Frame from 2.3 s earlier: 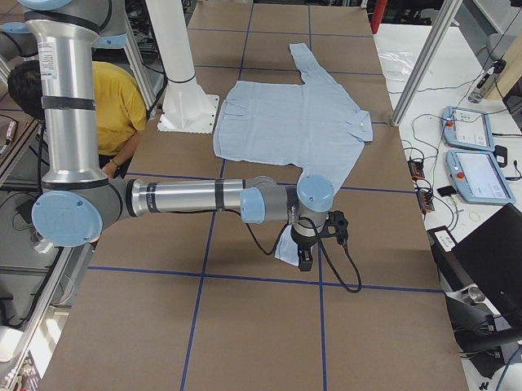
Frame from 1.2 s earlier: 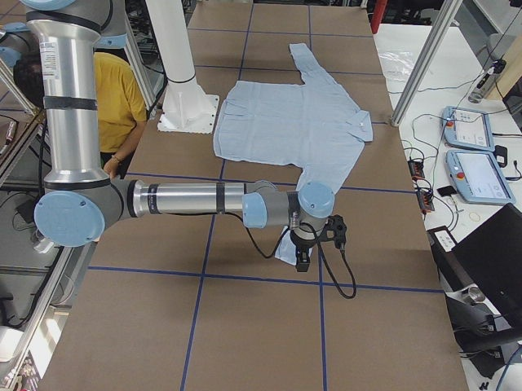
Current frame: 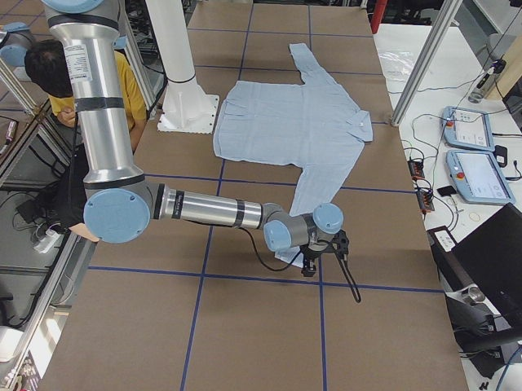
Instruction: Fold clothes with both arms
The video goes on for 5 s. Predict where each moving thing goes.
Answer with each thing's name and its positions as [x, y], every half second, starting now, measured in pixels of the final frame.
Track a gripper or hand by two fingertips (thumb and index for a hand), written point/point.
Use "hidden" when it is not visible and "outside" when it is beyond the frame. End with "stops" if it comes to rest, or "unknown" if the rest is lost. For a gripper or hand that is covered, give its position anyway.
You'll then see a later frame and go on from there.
light blue shirt: [297, 132] [297, 132] [297, 132] [297, 132] [297, 131] [296, 129] [296, 125] [295, 123] stops
green-handled reacher stick: hidden hidden hidden [102, 187] [102, 203] [102, 211] [103, 216] [103, 216] [103, 211] [103, 205] [92, 209]
hand on the left: outside outside outside [100, 170]/[96, 176] [101, 186]/[97, 192] [103, 195]/[98, 201] [105, 200]/[99, 206] [106, 200]/[99, 205] [105, 192]/[99, 198] [105, 185]/[99, 191] [90, 187]/[84, 194]
robot's left gripper: outside outside outside outside outside outside outside outside outside outside [301, 12]/[298, 17]
robot's right gripper: [303, 250]/[304, 271] [304, 252]/[305, 271] [302, 256]/[302, 274] [303, 262]/[303, 266] [307, 248]/[307, 248] [313, 205]/[313, 205] [315, 148]/[315, 148] [323, 107]/[323, 107] [328, 97]/[328, 97] [326, 95]/[325, 96] [324, 83]/[315, 95]

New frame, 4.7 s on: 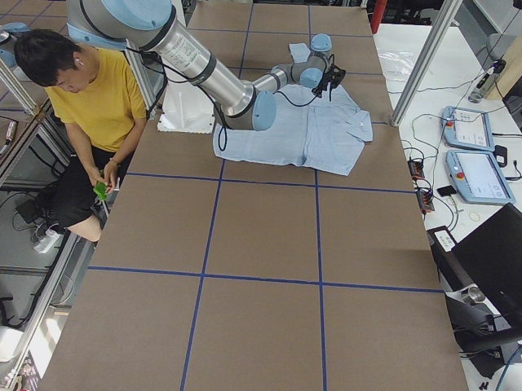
green-handled reacher stick: [104, 204] [87, 212] [73, 220] [64, 230] [60, 233] [64, 227] [67, 222] [74, 214] [79, 210] [75, 215] [67, 223]
hand on the left: [104, 182]/[99, 189] [83, 189]/[77, 196] [64, 197]/[58, 203] [51, 205]/[45, 211] [46, 207]/[41, 213] [53, 201]/[46, 208] [59, 195]/[51, 203] [65, 191]/[60, 199] [67, 192]/[66, 200] [61, 199]/[55, 205] [51, 209]/[42, 214]
hand on the right: [106, 182]/[108, 192] [104, 182]/[106, 191] [103, 182]/[104, 190] [103, 181]/[104, 189] [103, 181]/[104, 189] [102, 180]/[104, 189] [101, 180]/[103, 188] [100, 180]/[101, 188] [97, 179]/[99, 186] stops
robot's left gripper: outside/[292, 2] [304, 17]/[302, 22] [306, 32]/[305, 38] [304, 38]/[303, 43] [303, 40]/[301, 46] [302, 42]/[301, 46] [302, 43]/[301, 46] [302, 45]/[302, 45] [306, 44]/[306, 44] [309, 53]/[309, 53] [301, 92]/[301, 92]
robot's right gripper: [325, 91]/[320, 97] [323, 82]/[313, 96] [316, 90]/[305, 104] [315, 94]/[304, 108] [315, 94]/[304, 108] [315, 94]/[304, 108] [315, 94]/[304, 108] [315, 94]/[305, 108] [319, 96]/[308, 110] [326, 119]/[315, 136] [332, 145]/[322, 164]

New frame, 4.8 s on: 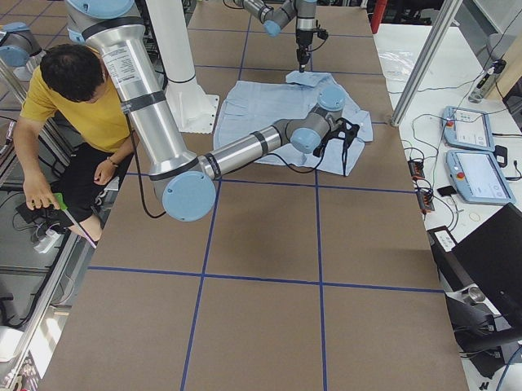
green-handled reacher stick: [72, 218] [61, 230] [51, 241] [55, 240] [59, 233] [63, 221] [73, 196] [83, 172] [85, 162] stops
hand on the left: [57, 204]/[48, 208] [42, 217]/[34, 222] [29, 229]/[21, 234] [32, 225]/[24, 230] [37, 216]/[30, 221] [42, 198]/[39, 206] [61, 172]/[57, 180] [79, 149]/[72, 156] [79, 139]/[73, 146] stops
hand on the right: [95, 177]/[97, 184] [95, 178]/[97, 185] [95, 178]/[98, 185] [94, 177]/[97, 184] [94, 176]/[97, 183] [96, 174]/[98, 181] [96, 173]/[98, 181] [92, 172]/[93, 180] [85, 167]/[85, 176] [84, 169]/[85, 179] [85, 173]/[86, 185]
robot's left gripper: [301, 74]/[301, 74] [305, 109]/[305, 109] [301, 110]/[306, 111] [291, 95]/[299, 95] [285, 71]/[290, 70] [278, 54]/[280, 54] stops
robot's right gripper: [330, 137]/[320, 155] [333, 150]/[323, 169] [322, 158]/[312, 176] [282, 156]/[271, 173] [254, 150]/[240, 164] [238, 151]/[224, 163] [227, 151]/[213, 162] [220, 152]/[208, 161] [222, 154]/[211, 162] [222, 155]/[216, 159] [221, 154]/[221, 154]

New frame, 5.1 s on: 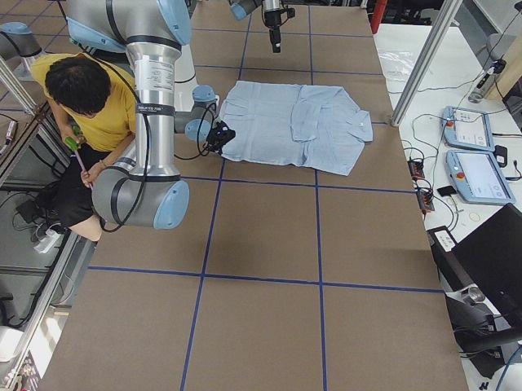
green-handled reacher stick: [82, 163] [78, 171] [75, 179] [70, 193] [50, 213] [41, 223] [41, 227] [41, 230] [42, 233] stops
hand on the left: [78, 141]/[74, 149] [73, 150]/[71, 158] [68, 159]/[68, 168] [60, 172]/[61, 181] [35, 190]/[31, 201] [24, 200]/[18, 211] [27, 205]/[19, 214] [33, 212]/[24, 219] [39, 222]/[30, 229] [43, 230]/[34, 238] [44, 232]/[34, 239]
hand on the right: [85, 173]/[86, 186] [85, 180]/[87, 192] [85, 187]/[88, 198] [84, 198]/[88, 207] [87, 189]/[90, 197] [78, 182]/[79, 189] [75, 180]/[77, 187] [80, 181]/[83, 189] stops
robot's left gripper: [275, 53]/[278, 54] [249, 70]/[252, 74] [233, 77]/[236, 82] [232, 79]/[235, 84] [234, 80]/[236, 84] [235, 82]/[237, 85] [240, 83]/[240, 83] [239, 80]/[239, 80] [237, 80]/[239, 83] stops

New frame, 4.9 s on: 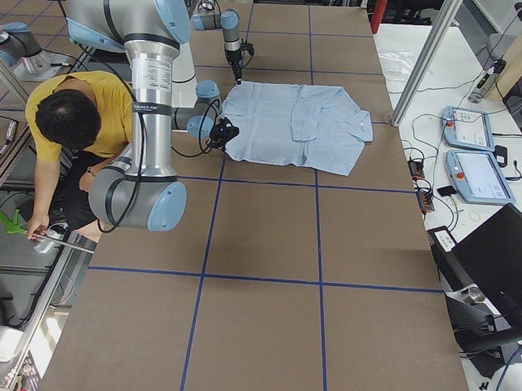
light blue shirt: [292, 125] [292, 125] [292, 125] [293, 125] [298, 125] [303, 125] [309, 126] [316, 126] [322, 127] stops
green-handled reacher stick: [42, 236] [43, 236] [44, 236] [45, 234] [47, 224] [50, 215] [60, 203] [72, 191] [84, 179] stops
hand on the left: [44, 232]/[34, 239] [45, 231]/[35, 238] [45, 231]/[36, 238] [47, 230]/[37, 237] [51, 221]/[41, 228] [55, 213]/[46, 219] [60, 194]/[53, 201] [66, 173]/[61, 181] [72, 152]/[69, 161] stops
hand on the right: [80, 184]/[83, 191] [80, 184]/[83, 191] [80, 184]/[83, 191] [80, 185]/[84, 193] [77, 190]/[82, 198] [75, 195]/[80, 203] [77, 193]/[83, 201] [81, 189]/[86, 198] [85, 184]/[90, 195] [87, 187]/[93, 197] [88, 191]/[95, 201]
robot's left gripper: [238, 80]/[240, 84] [239, 81]/[240, 84] [241, 82]/[241, 82] [234, 75]/[234, 75] [232, 65]/[232, 65] [255, 59]/[255, 59] [292, 55]/[292, 55] [319, 66]/[319, 66] [339, 75]/[339, 75] [344, 80]/[344, 80] [343, 81]/[343, 81]
robot's right gripper: [224, 150]/[224, 151] [224, 150]/[224, 151] [224, 150]/[224, 151] [223, 150]/[223, 150] [224, 145]/[224, 145] [249, 136]/[249, 136] [286, 133]/[286, 133] [323, 144]/[323, 144] [347, 154]/[347, 154] [349, 162]/[349, 162] [351, 160]/[348, 162]

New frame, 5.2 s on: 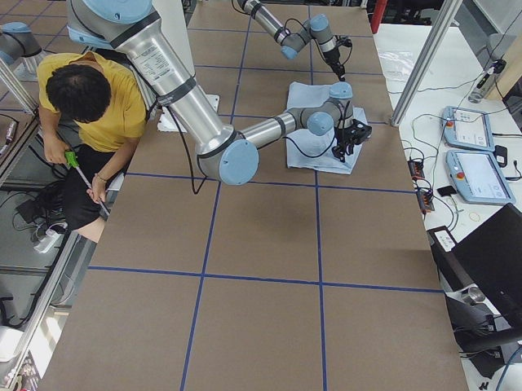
light blue shirt: [325, 128] [325, 128] [325, 128] [325, 128] [325, 128] [325, 128] [308, 133] [286, 138] [263, 140] [252, 142] [252, 142]
green-handled reacher stick: [86, 180] [79, 188] [73, 196] [65, 203] [56, 210] [47, 217] [44, 224] [42, 229] [42, 229] [46, 227] [52, 223]
hand on the left: [69, 155]/[64, 163] [59, 167]/[54, 175] [49, 179]/[44, 187] [50, 190]/[43, 198] [53, 202]/[45, 210] [56, 214]/[47, 221] [51, 221]/[42, 228] [47, 225]/[39, 232] [48, 225]/[39, 232] [49, 222]/[40, 229] [51, 218]/[42, 224]
hand on the right: [88, 192]/[96, 203] [87, 198]/[93, 209] [85, 204]/[89, 215] [82, 200]/[85, 209] [79, 193]/[81, 201] [76, 186]/[77, 192] [78, 186]/[80, 193] [81, 188]/[83, 195] [81, 188]/[84, 195] [54, 199]/[53, 202] [7, 217]/[0, 213]
robot's left gripper: [342, 80]/[343, 80] [336, 71]/[341, 75] [335, 70]/[339, 74] [334, 70]/[338, 73] [334, 70]/[338, 73] [334, 69]/[338, 73] [331, 69]/[336, 71] [318, 72]/[322, 73] [301, 77]/[305, 77] [278, 83]/[284, 85] [265, 93]/[271, 97]
robot's right gripper: [350, 155]/[342, 162] [319, 157]/[305, 170] [307, 156]/[292, 169] [302, 158]/[288, 170] [298, 161]/[288, 169] [291, 164]/[291, 164] [265, 155]/[265, 156] [219, 140]/[219, 140] [189, 128]/[184, 130] [215, 129]/[197, 134] [266, 135]/[247, 139]

